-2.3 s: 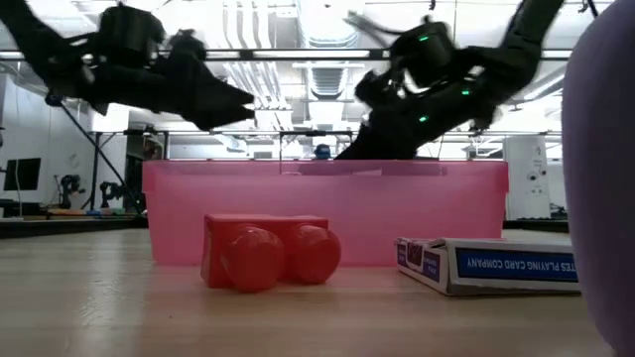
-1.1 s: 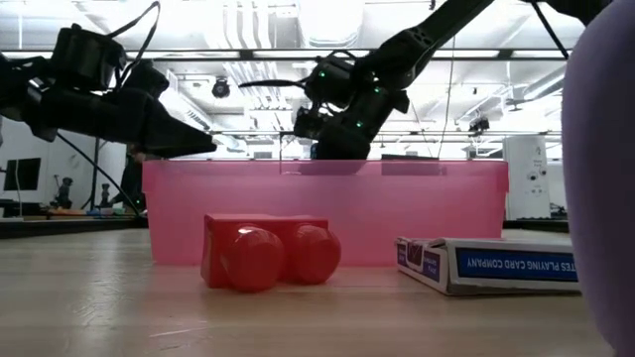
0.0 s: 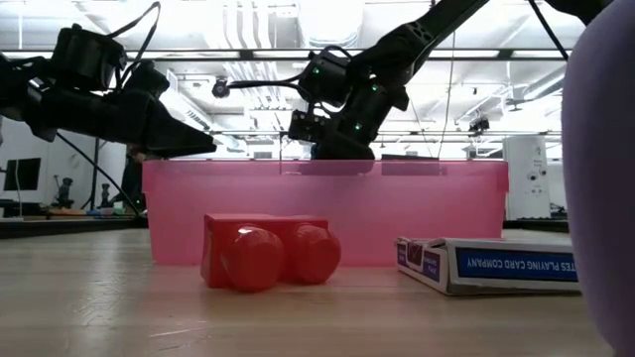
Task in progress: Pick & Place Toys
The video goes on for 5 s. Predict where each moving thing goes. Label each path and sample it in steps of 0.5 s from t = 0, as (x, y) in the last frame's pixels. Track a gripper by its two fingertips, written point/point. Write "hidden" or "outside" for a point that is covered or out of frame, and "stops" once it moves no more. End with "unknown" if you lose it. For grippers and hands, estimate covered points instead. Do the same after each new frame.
pink translucent plastic bin: (325, 212) (332, 212) (339, 212) stops
robot's right gripper: (303, 213)/(302, 213) (302, 213)/(301, 213) (305, 239)/(303, 237) (305, 221)/(304, 221) (316, 191)/(315, 190) (334, 196)/(332, 196) (344, 227)/(341, 226) (341, 225)/(340, 225) (328, 203)/(328, 203) (303, 191)/(301, 189) (300, 216)/(296, 211)

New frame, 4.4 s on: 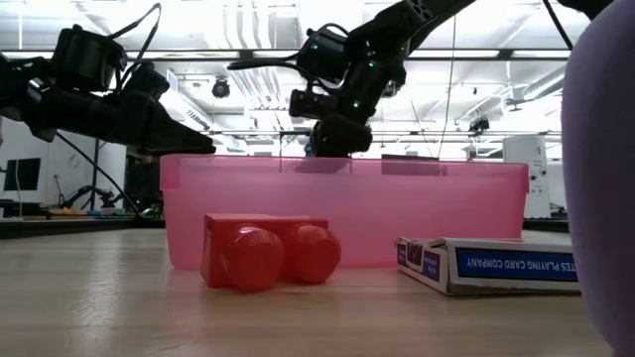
robot's left gripper: (216, 151)/(211, 144) (216, 151)/(211, 144) (216, 150)/(211, 144) (216, 151)/(211, 145) (216, 151)/(211, 145) (215, 152)/(211, 146) (213, 127)/(209, 119) (204, 125)/(207, 116) (232, 132)/(235, 127) (237, 142)/(240, 142) (237, 142)/(238, 143)
robot's right gripper: (305, 189)/(304, 188) (302, 215)/(297, 210) (307, 236)/(302, 231) (306, 235)/(302, 231) (306, 231)/(304, 228) (260, 181)/(258, 184) (238, 146)/(239, 148) stops

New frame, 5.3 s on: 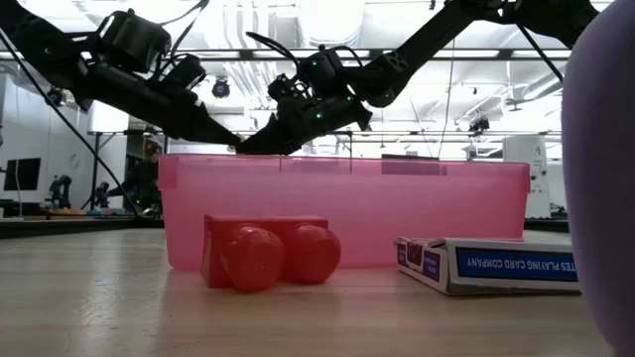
robot's left gripper: (237, 142)/(238, 143) (233, 143)/(233, 144) (227, 143)/(227, 144) (220, 147)/(223, 149) (224, 180)/(229, 183) (226, 171)/(240, 177) (256, 147)/(250, 136) (251, 160)/(241, 159) (247, 165)/(239, 165) (243, 171)/(235, 172) (243, 171)/(235, 172)
robot's right gripper: (236, 145)/(237, 147) (237, 148)/(241, 157) (256, 119)/(256, 130) (306, 104)/(307, 116) (318, 119)/(319, 130) (318, 119)/(319, 130) (319, 127)/(320, 137) (318, 153)/(318, 163) (332, 175)/(332, 175) (321, 183)/(321, 183) (321, 217)/(321, 217)

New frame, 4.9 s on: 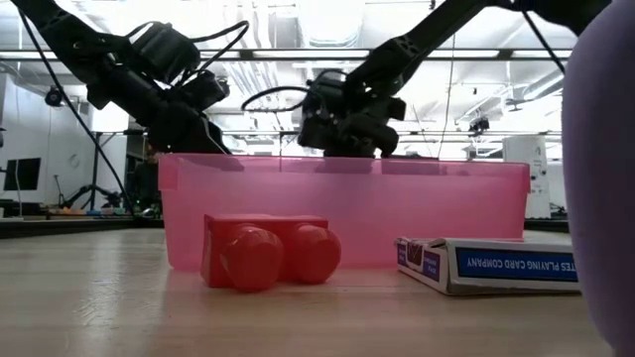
pink translucent plastic bin: (343, 211) (343, 211) (343, 211) (344, 211) (345, 212) (347, 212) (348, 212) (355, 212) (360, 212) stops
robot's left gripper: (243, 171)/(235, 172) (242, 172)/(234, 174) (238, 178)/(225, 179) (243, 191)/(228, 196) (267, 208)/(246, 220) (275, 213)/(250, 224) (279, 217)/(257, 227) (277, 232)/(255, 241) (278, 232)/(264, 240) (269, 236)/(268, 236) (270, 234)/(268, 235)
robot's right gripper: (320, 212)/(320, 212) (289, 211)/(289, 211) (249, 144)/(249, 144) (279, 97)/(279, 97) (323, 97)/(322, 98) (334, 103)/(329, 116) (335, 107)/(329, 121) (335, 108)/(330, 122) (336, 110)/(330, 124) (336, 114)/(331, 127) (341, 159)/(348, 164)

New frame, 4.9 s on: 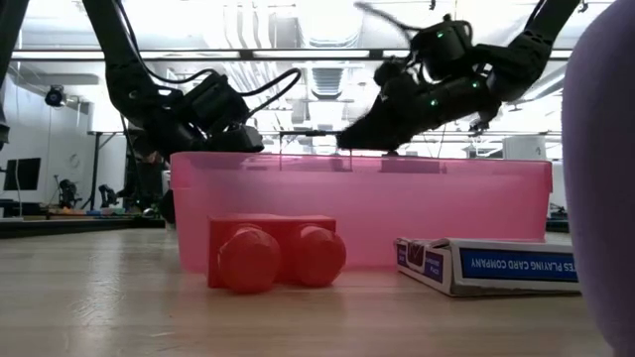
robot's left gripper: (270, 236)/(268, 236) (279, 196)/(278, 197) (241, 105)/(240, 105) (235, 106)/(230, 103) (237, 114)/(226, 109) stops
robot's right gripper: (336, 139)/(339, 148) (362, 174)/(371, 173) (432, 169)/(439, 169) (484, 188)/(496, 187) (513, 207)/(524, 201) (524, 214)/(535, 210) (522, 223)/(534, 219) (524, 229)/(534, 225) (523, 233)/(534, 230) (525, 233)/(530, 232) (511, 205)/(516, 204)

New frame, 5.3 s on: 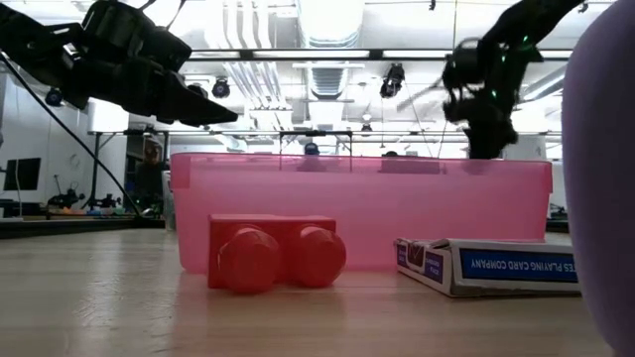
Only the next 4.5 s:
small teal toy: hidden (380, 125) (314, 125) hidden hidden hidden hidden hidden hidden hidden
robot's left gripper: (237, 118)/(225, 114) (237, 118)/(225, 114) (237, 116)/(227, 113) (230, 101)/(225, 97) (215, 105)/(214, 101) (215, 105)/(214, 101) (215, 105)/(214, 101) stops
robot's right gripper: (470, 172)/(474, 174) (376, 128)/(378, 133) (307, 127)/(311, 132) (262, 150)/(267, 154) (259, 170)/(264, 174) (255, 168)/(271, 177) (256, 159)/(270, 168) (269, 175)/(282, 177) (210, 125)/(223, 135) (233, 117)/(245, 127)

